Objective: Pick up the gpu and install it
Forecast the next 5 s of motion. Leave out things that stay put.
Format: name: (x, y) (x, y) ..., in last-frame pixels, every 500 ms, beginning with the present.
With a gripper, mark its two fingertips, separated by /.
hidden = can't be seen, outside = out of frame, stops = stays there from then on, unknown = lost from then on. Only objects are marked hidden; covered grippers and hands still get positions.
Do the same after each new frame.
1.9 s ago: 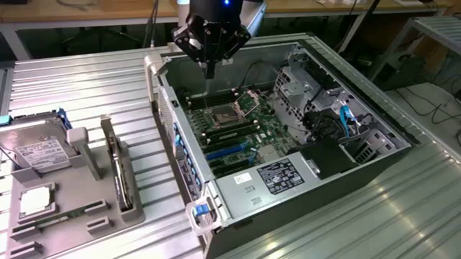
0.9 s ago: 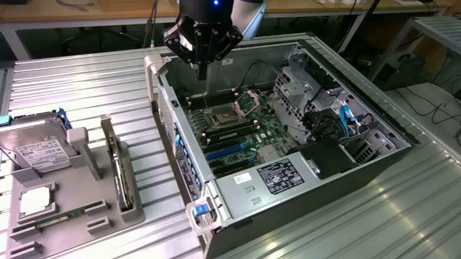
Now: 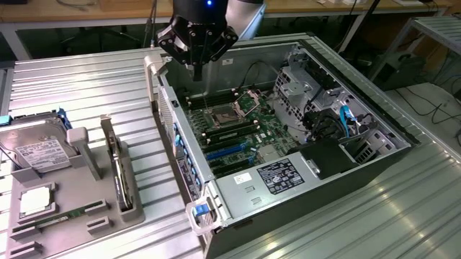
gripper: (197, 78)/(197, 78) (194, 78)/(194, 78) (192, 79)/(191, 79) (188, 79)/(188, 79) (186, 80)/(186, 80) (184, 80)/(184, 80) (182, 80)/(182, 80) (181, 81)/(180, 81) (178, 81)/(178, 81) (176, 81)/(176, 81) (170, 82)/(169, 83)

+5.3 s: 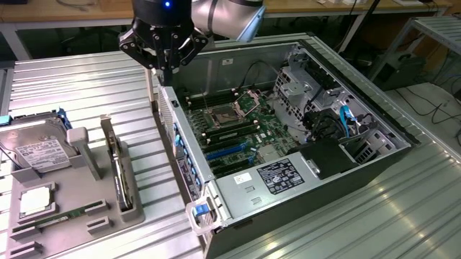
gripper: (169, 83)/(168, 83) (166, 83)/(165, 83) (162, 84)/(162, 84) (159, 85)/(159, 85) (154, 88)/(154, 88) (153, 90)/(153, 90) (151, 93)/(151, 93) (148, 94)/(147, 94) (144, 96)/(143, 96) (140, 97)/(140, 97) (137, 98)/(136, 98)

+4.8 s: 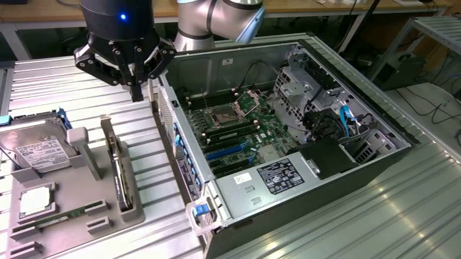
gripper: (138, 98)/(138, 98) (135, 99)/(134, 99) (133, 101)/(133, 101) (130, 104)/(129, 104) (126, 106)/(126, 106) (122, 108)/(122, 109) (118, 111)/(117, 111) (113, 114)/(113, 114) (107, 117)/(106, 117) (101, 120)/(101, 120) (96, 123)/(95, 123)

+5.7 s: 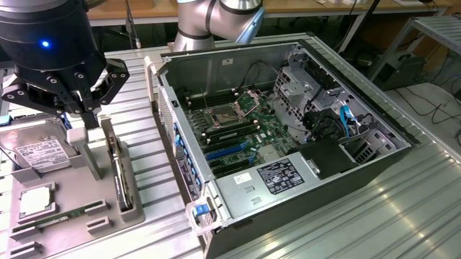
gripper: (93, 124)/(93, 124) (93, 124)/(93, 124) (93, 124)/(93, 124) (110, 119)/(74, 128) (112, 121)/(74, 130) (114, 124)/(76, 132) (116, 128)/(78, 136) (117, 131)/(80, 138) (118, 134)/(82, 141) (120, 137)/(84, 144) (123, 139)/(88, 147)

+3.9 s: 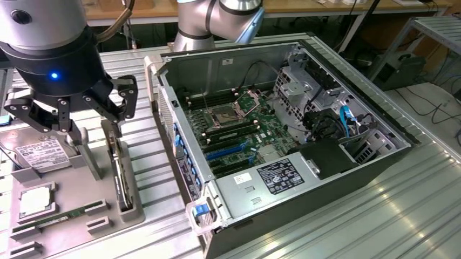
gripper: (118, 133)/(81, 140) (119, 137)/(83, 144) (123, 138)/(87, 146) (124, 142)/(89, 150) (125, 145)/(91, 154) (125, 147)/(92, 156) (126, 149)/(93, 158) (127, 151)/(94, 161) (127, 154)/(95, 164) (127, 158)/(96, 167) (128, 160)/(97, 170)

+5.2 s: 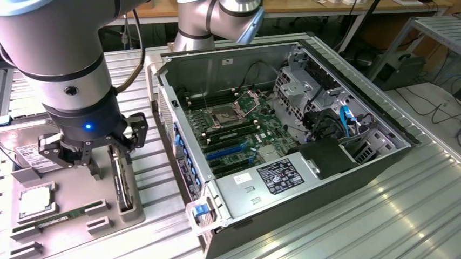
gripper: (128, 161)/(97, 171) (128, 163)/(98, 173) (129, 166)/(99, 175) (130, 169)/(100, 178) (131, 171)/(102, 180) (131, 173)/(103, 183) stops

